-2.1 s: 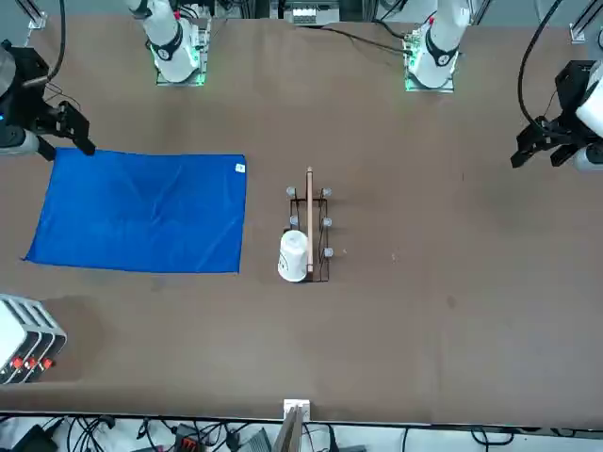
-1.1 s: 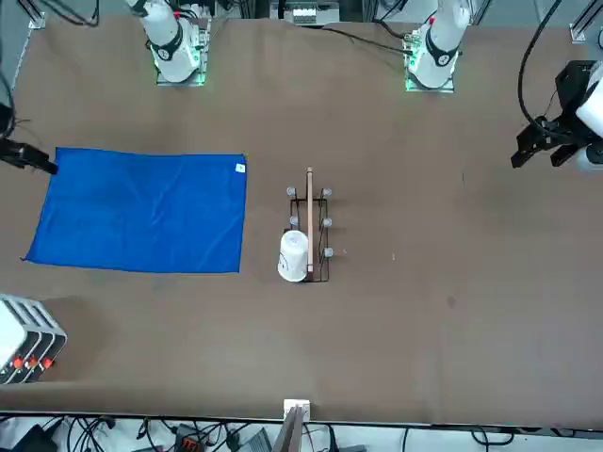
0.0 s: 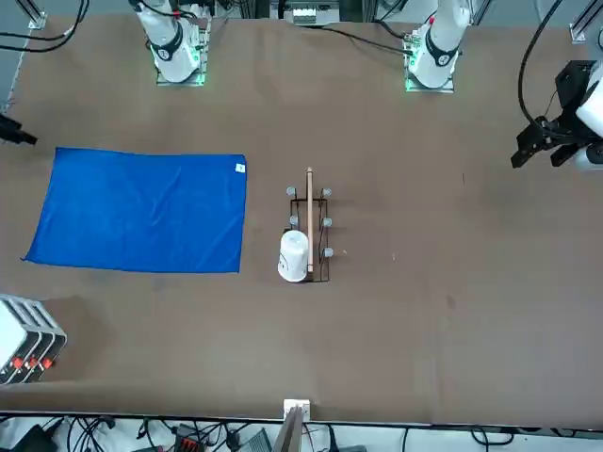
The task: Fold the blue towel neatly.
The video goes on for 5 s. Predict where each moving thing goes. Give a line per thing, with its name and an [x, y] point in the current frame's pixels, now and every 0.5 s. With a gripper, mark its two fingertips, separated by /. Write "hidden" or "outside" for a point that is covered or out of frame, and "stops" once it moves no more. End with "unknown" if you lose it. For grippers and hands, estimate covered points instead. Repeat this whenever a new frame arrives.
left gripper: [36, 140]/[30, 143] [46, 142]/[33, 144] [55, 147]/[38, 150] [58, 153]/[41, 155] [59, 154]/[43, 157] [61, 154]/[45, 157] [63, 153]/[50, 156] [64, 151]/[58, 154] [64, 151]/[60, 153] [61, 157]/[58, 160] [71, 162]/[68, 165]

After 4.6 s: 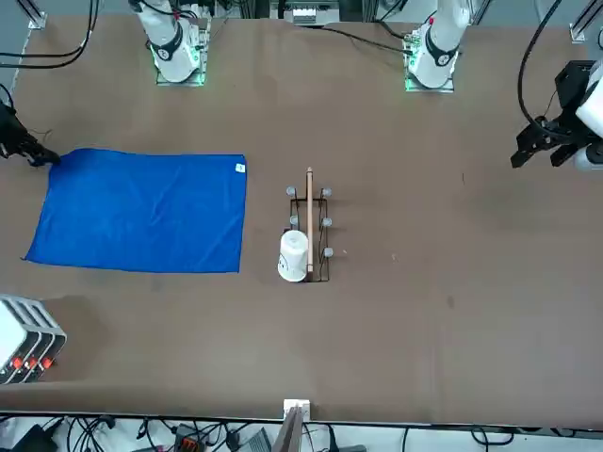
blue towel: [142, 213] [149, 213] [170, 216] [181, 216] [187, 216] [192, 216] [194, 215] stops
left gripper: [60, 159]/[57, 162] [81, 160]/[78, 163] [123, 153]/[121, 157] [171, 153]/[169, 156] [201, 154]/[198, 157] [225, 154]/[222, 157] [245, 151]/[242, 153] [258, 142]/[255, 145] [262, 143]/[256, 146] [264, 149]/[252, 151] [265, 170]/[248, 168]

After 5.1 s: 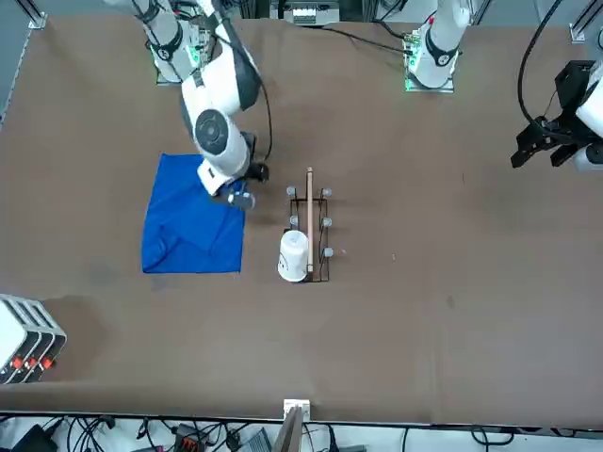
left gripper: [266, 177]/[247, 173] [237, 220]/[217, 216] [209, 256]/[189, 245] [200, 267]/[184, 251] [194, 272]/[185, 252] [197, 269]/[189, 250] [199, 267]/[192, 250] [199, 266]/[193, 250] [199, 266]/[194, 251] [201, 263]/[197, 253] [202, 260]/[199, 253]

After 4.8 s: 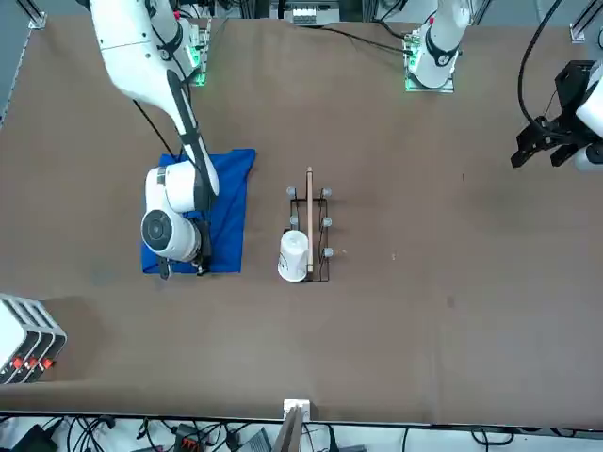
left gripper: [202, 261]/[199, 253] [202, 260]/[200, 254] [203, 259]/[201, 254] [204, 258]/[202, 254] [205, 258]/[204, 255] [207, 259]/[205, 255] [210, 260]/[208, 256] [217, 260]/[214, 258] [236, 258]/[233, 256] [246, 264]/[243, 262] [249, 270]/[246, 269]

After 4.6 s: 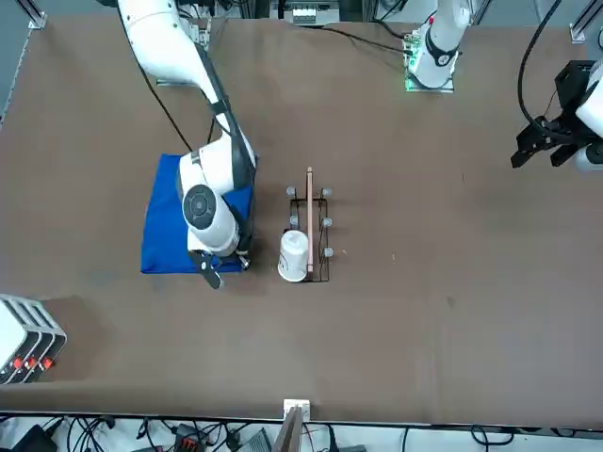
left gripper: [248, 266]/[245, 265] [250, 272]/[247, 270] [252, 277]/[249, 276] [254, 281]/[250, 280] [258, 283]/[248, 279] [261, 286]/[246, 278] [260, 282]/[240, 272] [231, 263]/[210, 252] [169, 243]/[143, 234] [118, 219]/[87, 212] [102, 185]/[68, 180]

